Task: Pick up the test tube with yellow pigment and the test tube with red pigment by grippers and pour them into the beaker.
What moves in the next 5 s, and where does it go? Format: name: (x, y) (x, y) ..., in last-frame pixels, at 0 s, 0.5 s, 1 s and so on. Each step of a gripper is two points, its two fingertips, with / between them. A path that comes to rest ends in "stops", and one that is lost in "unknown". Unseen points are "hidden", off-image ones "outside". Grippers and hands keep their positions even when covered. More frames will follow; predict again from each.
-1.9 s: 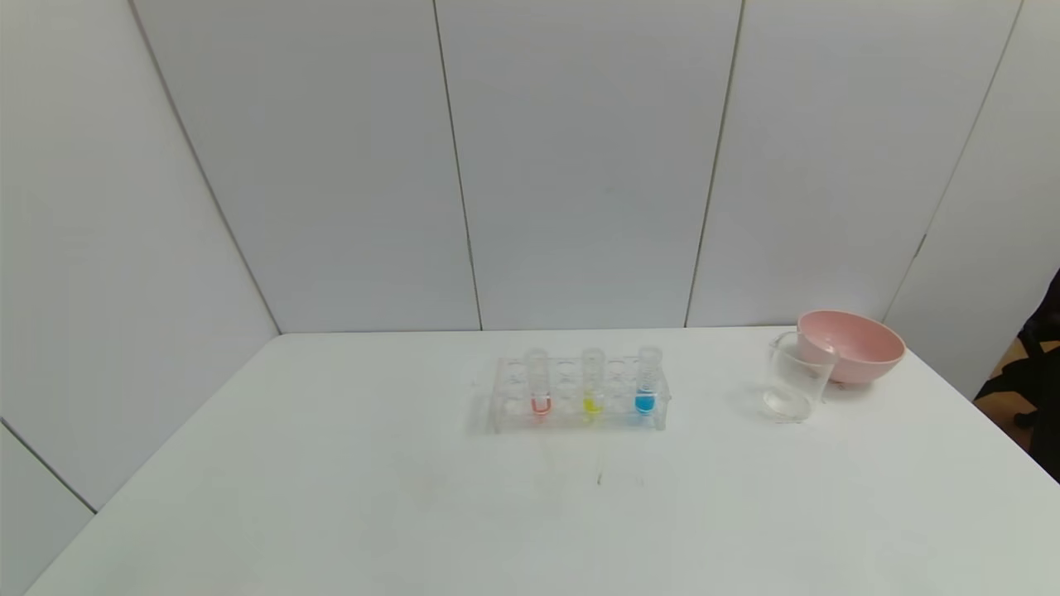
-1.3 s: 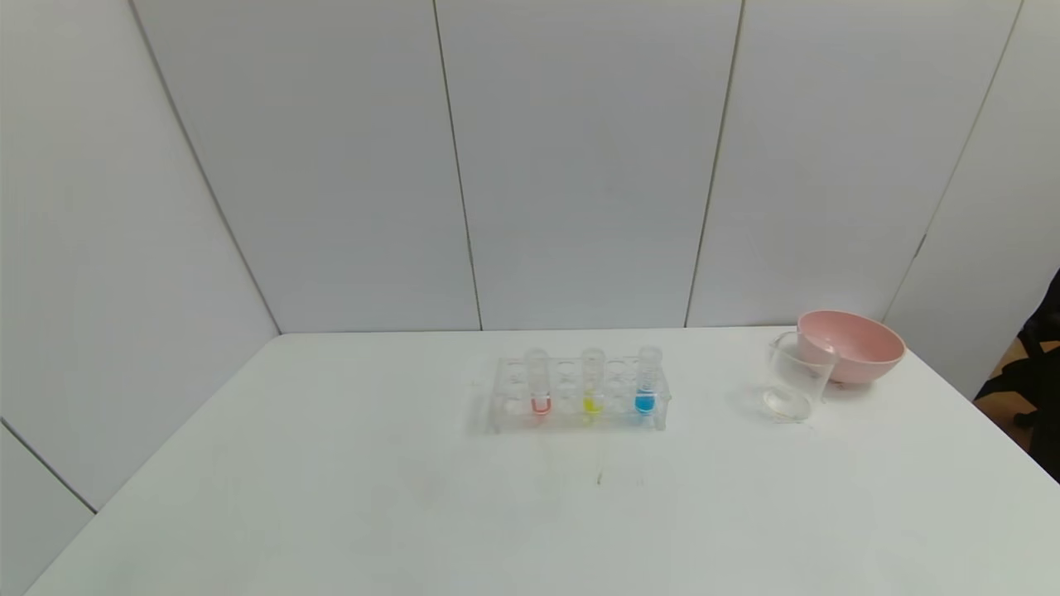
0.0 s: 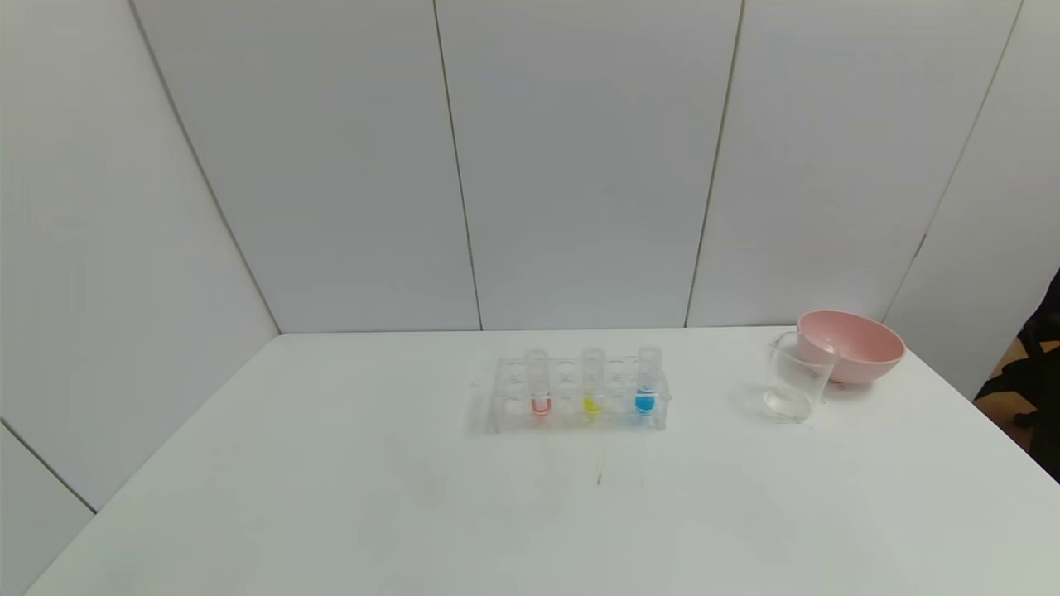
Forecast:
robot's right gripper: outside outside (1000, 409)/outside (856, 408)/(960, 388) (678, 453)/(782, 426) (553, 439)/(652, 419) (493, 422)/(583, 407) (496, 395)/(574, 384) (503, 374)/(574, 369) (513, 370)/(580, 365) (514, 363)/(581, 358)

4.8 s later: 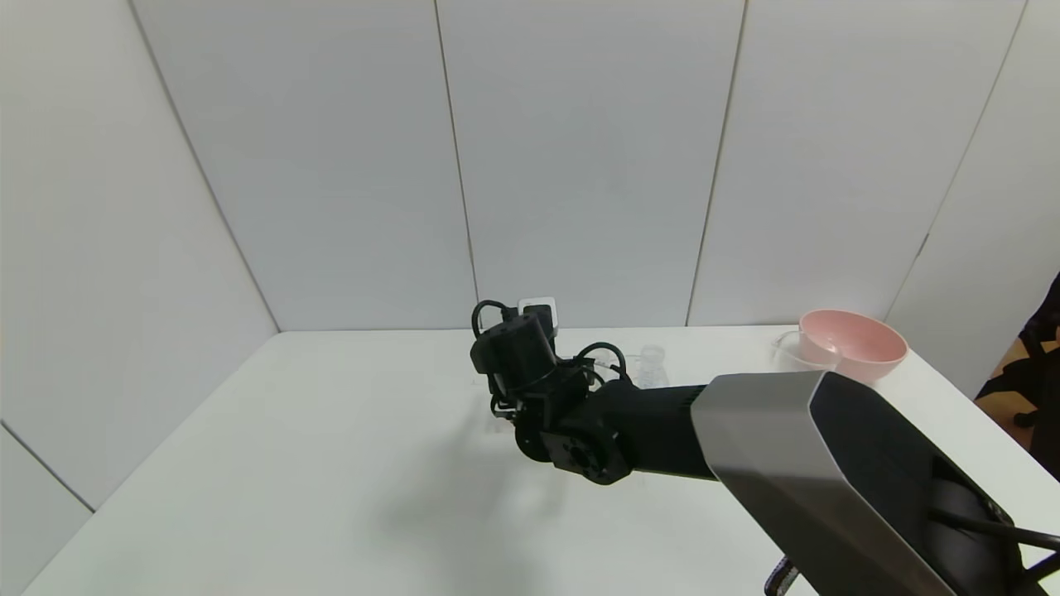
test tube with red pigment: hidden hidden hidden hidden hidden hidden hidden (594, 364) (666, 388) (751, 378) (818, 363)
robot's right gripper: (515, 362)/(581, 358) (513, 364)/(579, 359) (526, 363)/(563, 360) (534, 364)/(552, 362) (535, 360)/(553, 358) (544, 313)/(564, 312) (545, 298)/(567, 296) (562, 356)/(584, 348) (633, 383)/(650, 369) (739, 362)/(749, 350) (803, 333)/(813, 323)

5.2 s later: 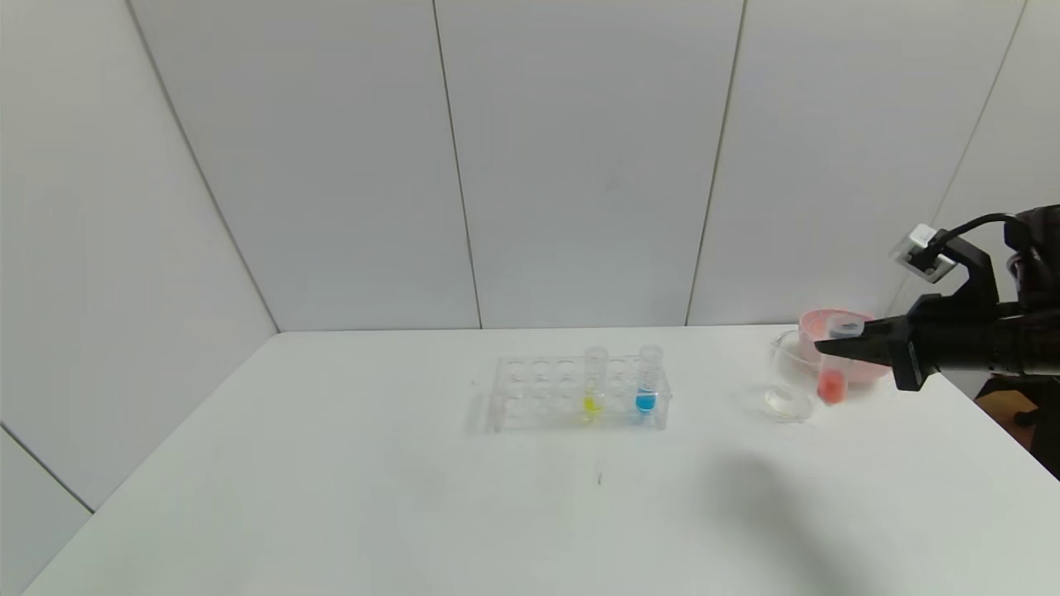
test tube with red pigment: (840, 361) (865, 346) (889, 331) (911, 320) (906, 316) (884, 318) (867, 318) (863, 317) (868, 317) (877, 313) (884, 312)
robot's right gripper: (824, 346)/(834, 337) (874, 333)/(883, 321) (873, 318)/(881, 305) (887, 316)/(892, 302) (874, 316)/(878, 300) (843, 316)/(847, 300) (841, 316)/(845, 300) (836, 316)/(839, 300) (833, 319)/(837, 302) (850, 318)/(852, 301) (862, 319)/(863, 302)

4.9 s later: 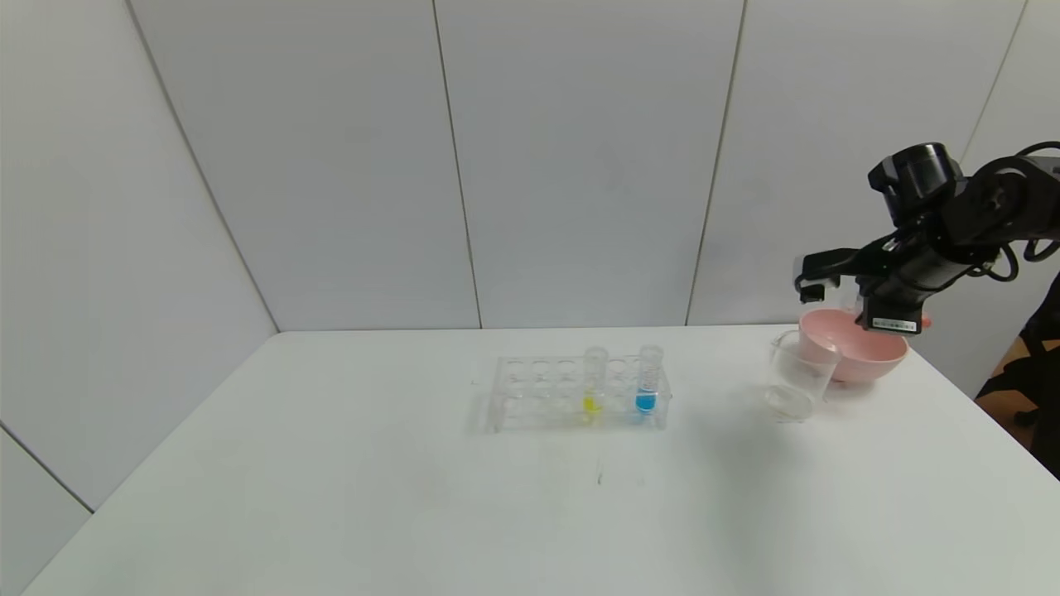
test tube with red pigment: (884, 313) (884, 311) (883, 310) (884, 308) (893, 304) (898, 303) (901, 302) (899, 300) (895, 294) (900, 289) (885, 286)
robot's right gripper: (861, 319)/(861, 302) (862, 321)/(862, 303) (856, 320)/(855, 302) (860, 320)/(858, 302) (866, 316)/(863, 297) (871, 313)/(867, 294) (875, 313)/(871, 294) (875, 311)/(870, 292) (873, 306)/(866, 287) (877, 304)/(869, 285) (865, 301)/(859, 282)

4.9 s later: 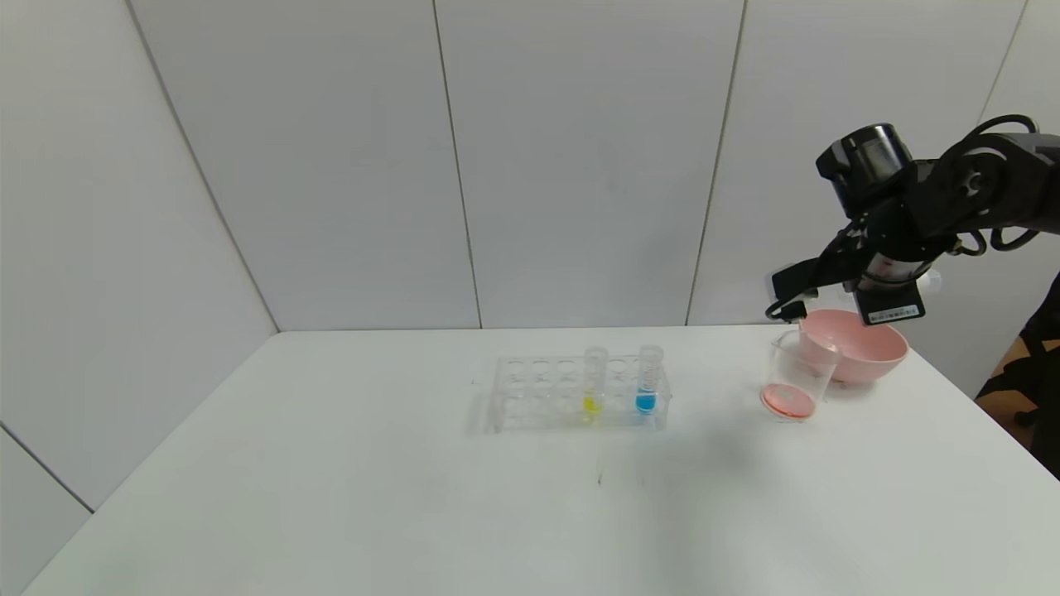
test tube with red pigment: (891, 285) (846, 290) (819, 257) (874, 225) (888, 246) (888, 280) (873, 309) (861, 321) (855, 324) (842, 331) (830, 336)
robot's right gripper: (867, 302)/(861, 282) (823, 304)/(827, 286) (794, 256)/(807, 245) (861, 202)/(879, 198) (888, 214)/(906, 214) (887, 254)/(905, 255) (868, 290)/(884, 290) (855, 300)/(870, 301) (851, 298)/(868, 300) (840, 300)/(881, 303) (846, 285)/(898, 288)

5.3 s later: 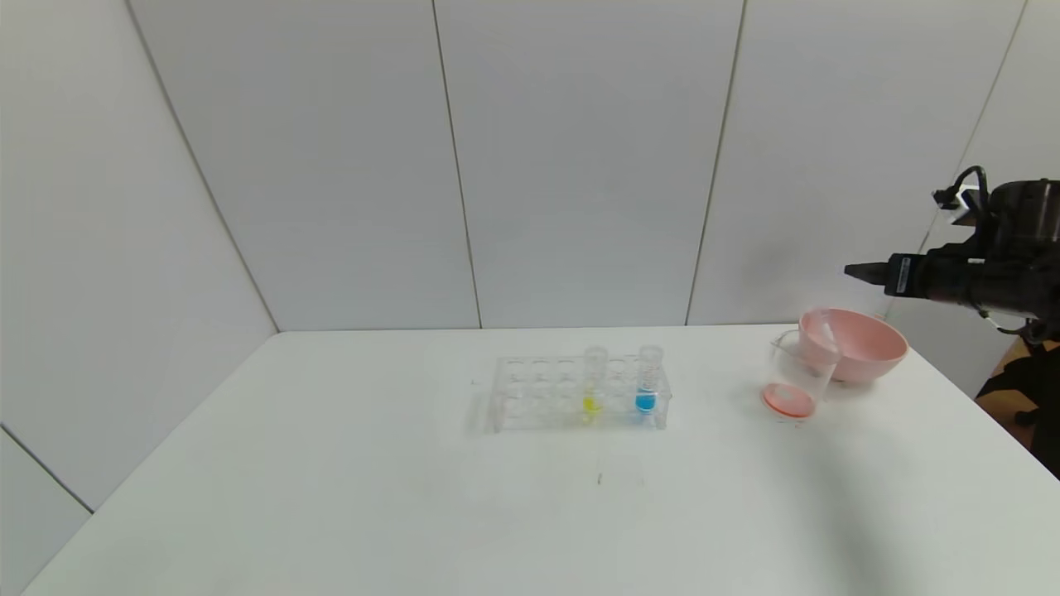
robot's right gripper: (846, 271)/(904, 276) (818, 238)/(894, 240) (739, 269)/(831, 265) (672, 345)/(769, 341) (608, 394)/(701, 388) (566, 390)/(651, 388) (557, 375)/(631, 376) (554, 356)/(621, 356) stops

